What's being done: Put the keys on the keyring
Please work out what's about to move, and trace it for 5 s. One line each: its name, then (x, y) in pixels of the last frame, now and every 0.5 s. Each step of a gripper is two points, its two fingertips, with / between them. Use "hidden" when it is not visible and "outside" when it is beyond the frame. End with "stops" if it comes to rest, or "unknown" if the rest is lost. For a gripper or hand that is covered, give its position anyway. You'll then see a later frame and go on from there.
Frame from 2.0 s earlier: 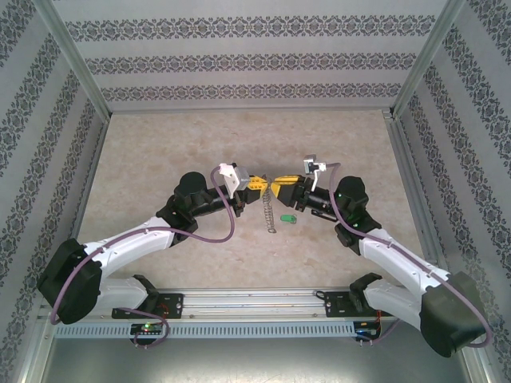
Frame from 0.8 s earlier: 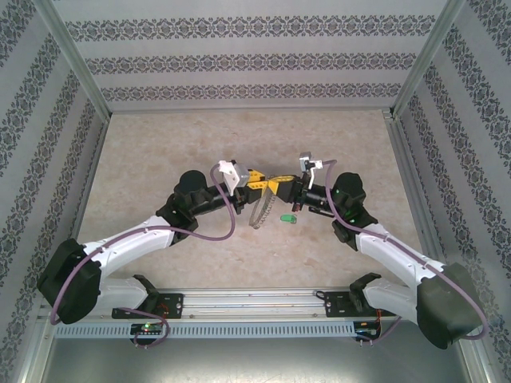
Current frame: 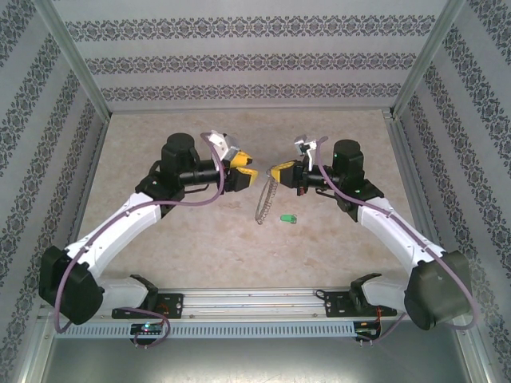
robot's left gripper: (252, 161)/(257, 173) (259, 170)/(261, 178) (263, 171)/(264, 177) (263, 171)/(264, 177) (262, 173)/(263, 180) (263, 171)/(263, 177) (264, 172)/(264, 175) (263, 175)/(263, 178) stops
robot's right gripper: (272, 172)/(272, 172) (270, 174)/(270, 174) (265, 175)/(265, 175) (264, 175)/(265, 175) (265, 174)/(266, 174) (266, 174)/(266, 173) (265, 173)/(265, 173) (266, 173)/(266, 173) (266, 173)/(266, 172) (265, 173)/(265, 172) (284, 159)/(291, 154)

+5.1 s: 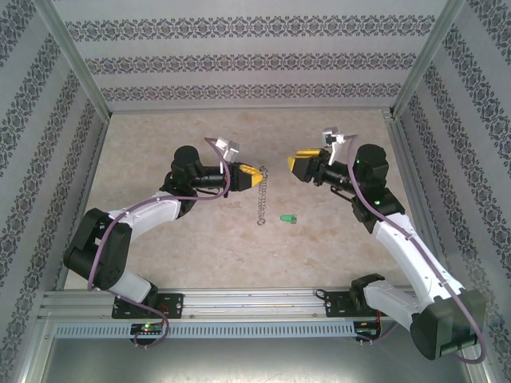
metal keyring with small loops: (262, 195) (254, 191) (251, 189) (251, 189) (251, 189) (252, 190) (255, 194) (261, 195) (270, 199) stops
key with green tag: (288, 219) (288, 219) (288, 219) (288, 219) (288, 218) (287, 213) (290, 194) (293, 184) (282, 183) (279, 184) (278, 185)
robot's left gripper: (262, 176)/(262, 177) (254, 172)/(254, 172) (249, 171)/(249, 171) (247, 170)/(247, 170) (247, 170)/(247, 170) (248, 171)/(248, 171) (252, 175)/(252, 175) (263, 176)/(263, 176) (271, 179)/(271, 180) (272, 181)/(272, 181) (274, 183)/(274, 183)
robot's right gripper: (288, 159)/(296, 155) (297, 198)/(310, 201) (293, 215)/(304, 218) (291, 215)/(300, 216) (294, 216)/(297, 216) (296, 215)/(296, 215) (296, 191)/(296, 191) (296, 173)/(297, 173) (286, 177)/(286, 177) (280, 178)/(280, 178) (278, 178)/(278, 178)

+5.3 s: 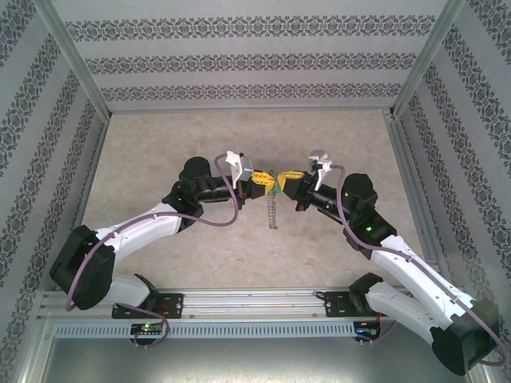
metal keyring with small loops: (271, 200) (271, 199) (271, 199) (272, 198) (274, 197) (274, 193) (272, 189) (272, 188) (268, 188) (264, 188) (262, 188)
key with green tag: (277, 185) (278, 184) (278, 184) (278, 185) (279, 186) (279, 180) (280, 173) stops
robot's left gripper: (274, 182)/(274, 182) (274, 181)/(274, 182) (273, 179)/(273, 180) (273, 179)/(273, 179) (273, 178)/(273, 179) (277, 172)/(277, 172) (276, 166)/(276, 167) stops
robot's right gripper: (279, 177)/(279, 176) (282, 175)/(282, 175) (282, 177)/(283, 177) (277, 180)/(277, 180) (295, 173)/(300, 170) (291, 171)/(296, 168) (283, 178)/(288, 174) (277, 180)/(277, 179) (273, 180)/(274, 180) (281, 180)/(284, 176) (286, 172)/(292, 167)

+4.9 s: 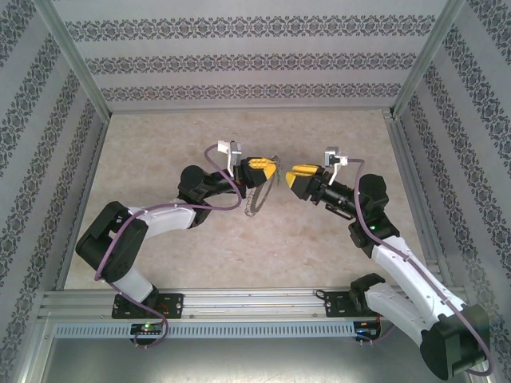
metal keyring with small loops: (261, 188) (264, 188) (267, 188) (271, 185) (269, 189) (277, 184) (272, 184) (269, 185) (265, 186) (263, 187) (259, 189)
key with green tag: (279, 174) (279, 174) (279, 175) (275, 176) (276, 176) (278, 176) (276, 174) (276, 176) (274, 178) (268, 176) (266, 177)
robot's left gripper: (274, 165)/(274, 165) (275, 166)/(275, 166) (275, 165)/(275, 165) (275, 164)/(275, 164) (275, 164)/(275, 164) (275, 164)/(275, 164) (274, 163)/(274, 163) (263, 152)/(264, 158) (257, 154)/(259, 159) (257, 161)/(259, 166) (255, 159)/(256, 164)
robot's right gripper: (287, 174)/(293, 169) (281, 165)/(285, 162) (277, 163)/(279, 161) (278, 165)/(280, 162) (278, 165)/(279, 164) (278, 164)/(278, 163) (277, 163)/(278, 163) (278, 166)/(278, 166) (271, 165)/(272, 165) (266, 165)/(266, 165) (265, 166)/(265, 166)

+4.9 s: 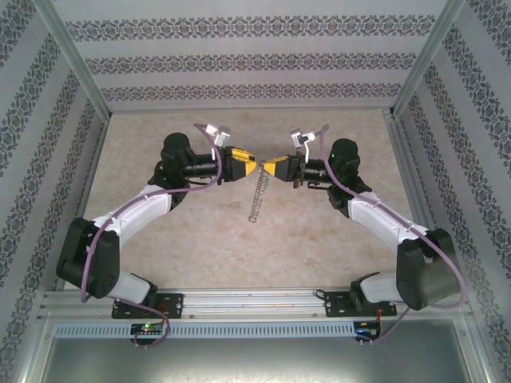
robot's left gripper: (254, 159)/(255, 165) (258, 161)/(259, 164) (259, 159)/(259, 162) (258, 160)/(259, 164) (259, 163)/(260, 167) (260, 164)/(260, 165) (262, 166)/(262, 167) (260, 162)/(260, 162) stops
robot's right gripper: (265, 166)/(265, 166) (264, 164)/(264, 164) (263, 165)/(263, 164) (263, 165)/(263, 164) (263, 164)/(263, 164) (263, 164)/(263, 164) (271, 157)/(272, 155) (278, 169)/(282, 166) (266, 179)/(274, 174) (260, 175)/(266, 171) (258, 178)/(259, 178)

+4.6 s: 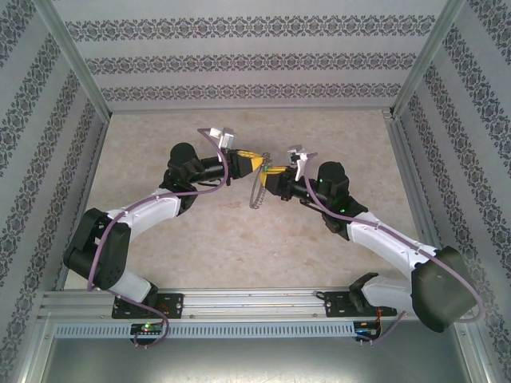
metal keyring with small loops: (259, 181) (260, 181) (261, 180) (262, 178) (260, 179) (257, 177) (255, 176) (254, 175) (255, 173) (257, 172) (261, 170)
robot's left gripper: (261, 159)/(261, 159) (261, 158)/(261, 158) (260, 157)/(260, 157) (260, 156)/(260, 156) (258, 155)/(258, 155) (258, 152)/(258, 152) stops
robot's right gripper: (261, 175)/(264, 173) (258, 179)/(259, 179) (258, 184)/(264, 179) (280, 172)/(286, 168) (275, 154)/(278, 153) (263, 152)/(265, 150) (264, 152)/(266, 151) (263, 154)/(264, 153) stops

